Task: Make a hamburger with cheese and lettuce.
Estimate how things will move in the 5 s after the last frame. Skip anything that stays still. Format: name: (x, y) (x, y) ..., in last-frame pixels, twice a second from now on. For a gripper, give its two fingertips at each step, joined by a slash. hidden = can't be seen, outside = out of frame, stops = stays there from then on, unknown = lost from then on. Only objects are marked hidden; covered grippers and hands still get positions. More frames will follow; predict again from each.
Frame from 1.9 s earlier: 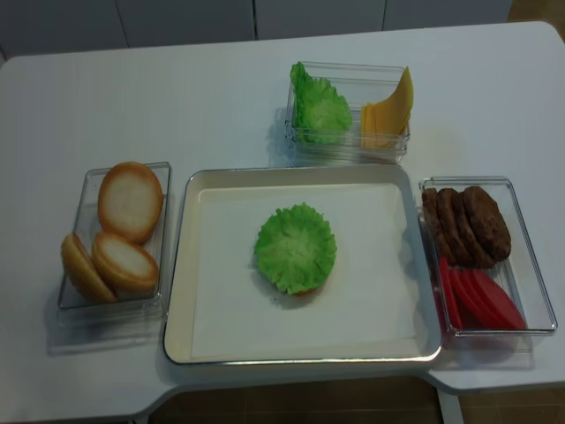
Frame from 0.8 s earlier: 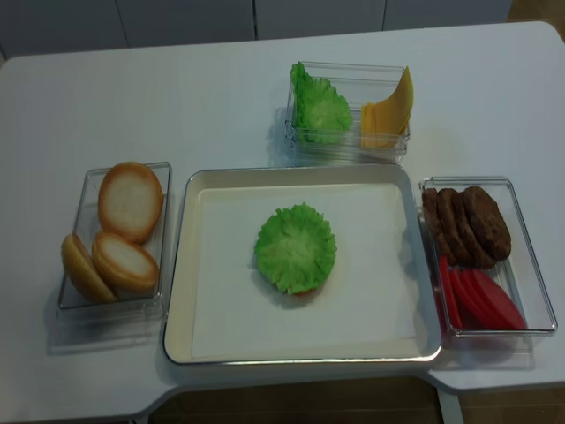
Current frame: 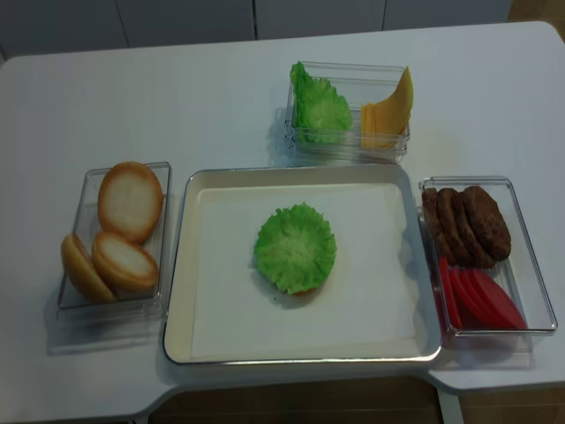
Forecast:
black robot gripper: outside outside outside outside outside (455, 255)/(488, 252) (439, 280)/(470, 275) (439, 283)/(466, 279) (439, 287)/(463, 282) (443, 287)/(457, 284) (447, 282)/(456, 280)

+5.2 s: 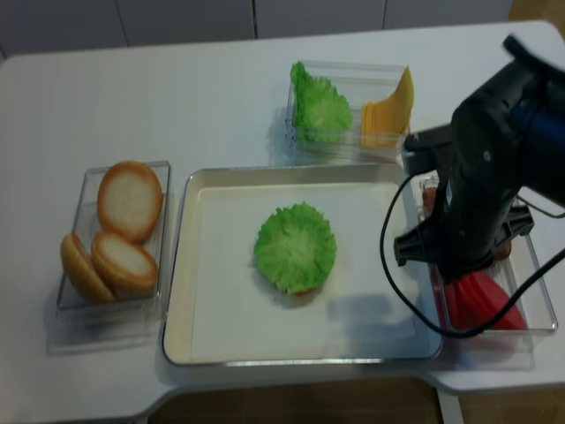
red tomato slice: (454, 288) (457, 250) (444, 214) (379, 189) (337, 197) (317, 209) (315, 213) (315, 219) (312, 226) (308, 229) (304, 236)
black robot gripper: (448, 280)/(456, 278) (454, 234)/(463, 232) (442, 194)/(453, 192) (375, 174)/(385, 172) (331, 188)/(340, 184) (310, 206)/(319, 201) (307, 212)/(315, 206) (305, 218)/(314, 212) (301, 225)/(310, 218) (293, 234)/(315, 217) (285, 243)/(319, 215)

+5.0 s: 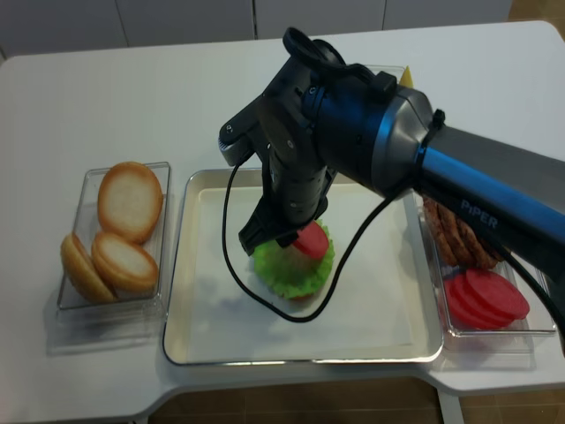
red tomato slice: (304, 237) (296, 250) stops
black robot gripper: (284, 244)/(320, 215) (279, 256)/(324, 217) (308, 240)/(350, 206) (397, 174)/(433, 165) (486, 185)/(525, 184) outside outside outside outside outside outside

